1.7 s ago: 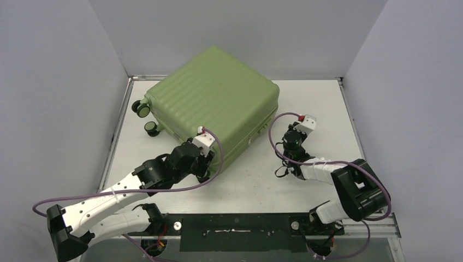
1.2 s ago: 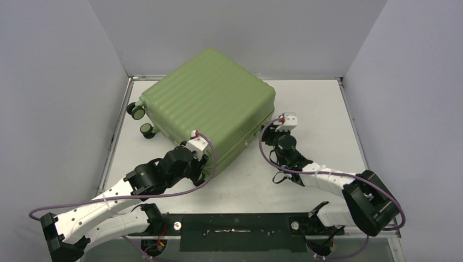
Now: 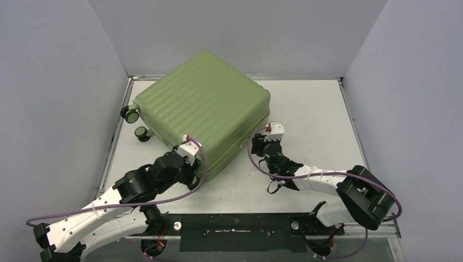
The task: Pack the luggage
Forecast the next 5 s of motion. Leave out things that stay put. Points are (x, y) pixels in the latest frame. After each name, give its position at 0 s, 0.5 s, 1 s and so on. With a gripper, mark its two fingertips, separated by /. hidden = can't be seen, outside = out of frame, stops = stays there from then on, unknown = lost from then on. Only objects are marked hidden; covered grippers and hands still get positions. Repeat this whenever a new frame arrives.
green hard-shell suitcase: (202, 114) (202, 114) (202, 114) (206, 116) (224, 112) (228, 112) (228, 112) (229, 111) (234, 106) stops
robot's left gripper: (188, 162)/(197, 168) (166, 135)/(187, 137) (173, 134)/(194, 130) (166, 135)/(185, 127) (180, 110)/(198, 106) (182, 86)/(200, 85) (151, 102)/(172, 95) (177, 129)/(196, 126) (190, 111)/(208, 108) (161, 124)/(181, 118) (175, 141)/(193, 138)
robot's right gripper: (254, 139)/(263, 138) (267, 87)/(283, 93) (242, 79)/(258, 83) (247, 92)/(260, 94) (268, 110)/(280, 115) (254, 132)/(267, 140) (287, 90)/(303, 101) (271, 86)/(283, 94) (278, 105)/(289, 113) (290, 135)/(300, 143) (279, 138)/(289, 146)

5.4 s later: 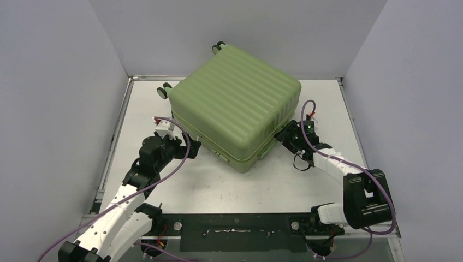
robot's left gripper: (183, 140)/(200, 142) (192, 142)/(205, 147) (191, 136)/(201, 140) (194, 135)/(203, 139) (199, 137)/(200, 138) (197, 139)/(197, 139) (199, 144)/(199, 144) (191, 139)/(205, 147) (192, 139)/(204, 143) (195, 135)/(205, 139) (193, 139)/(201, 142)
robot's right gripper: (275, 136)/(281, 142) (275, 137)/(277, 139) (275, 137)/(277, 139) (274, 137)/(277, 139) (274, 137)/(277, 139) (274, 137)/(276, 139) (274, 136)/(276, 138) (273, 136)/(275, 139) (271, 137)/(274, 139) stops

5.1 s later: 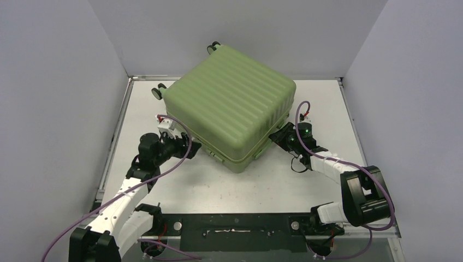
robot's left gripper: (188, 140)/(200, 143) (186, 139)/(200, 141) (193, 135)/(204, 138) (198, 138)/(200, 139) (197, 141)/(197, 141) (203, 148)/(203, 148) (217, 160)/(217, 160) (229, 169)/(229, 169) (242, 182)/(242, 182) (221, 160)/(231, 170) (216, 166)/(226, 173)

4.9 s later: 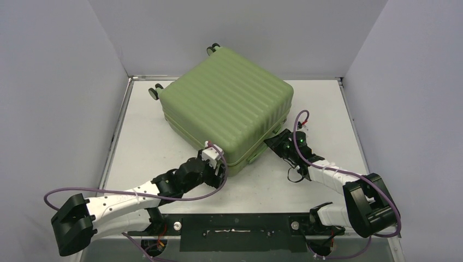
robot's left gripper: (216, 165)/(227, 173) (219, 169)/(227, 176) (217, 162)/(227, 171) (220, 161)/(227, 167) (218, 163)/(227, 170) (220, 165)/(227, 170) (223, 168)/(223, 168) (225, 171)/(225, 171) (235, 176)/(235, 176) (256, 179)/(256, 179) (231, 154)/(243, 166)
robot's right gripper: (265, 142)/(267, 144) (265, 142)/(267, 144) (264, 144)/(266, 146) (263, 144)/(266, 146) (262, 144)/(264, 146) (262, 145)/(264, 147) (263, 144)/(265, 146) (263, 144)/(265, 146) (263, 144)/(265, 146) (255, 149)/(258, 151) (257, 154)/(268, 158)

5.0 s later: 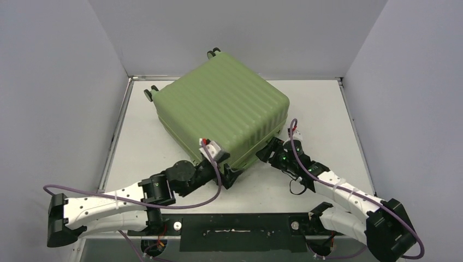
robot's left gripper: (231, 155)/(243, 167) (183, 130)/(199, 128) (170, 139)/(185, 133) (169, 124)/(181, 115) (170, 121)/(182, 115) stops
robot's right gripper: (257, 154)/(267, 158) (284, 129)/(297, 135) (275, 132)/(283, 132) (277, 133)/(286, 131) (275, 133)/(280, 132) (279, 131)/(279, 131) (278, 133)/(278, 133) (276, 137)/(276, 137) (266, 144)/(266, 144) (251, 161)/(251, 161) (235, 176)/(235, 176)

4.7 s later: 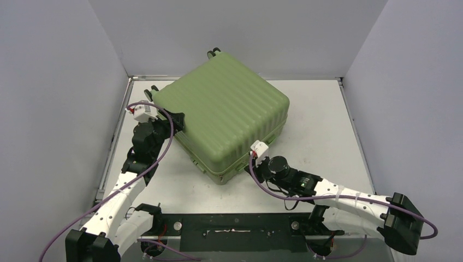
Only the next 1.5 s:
robot's left gripper: (172, 120)/(183, 115) (172, 120)/(184, 114) (172, 119)/(184, 114) (162, 127)/(177, 116)
robot's right gripper: (245, 169)/(245, 169) (227, 181)/(227, 181) (220, 196)/(221, 195) (231, 143)/(252, 134)

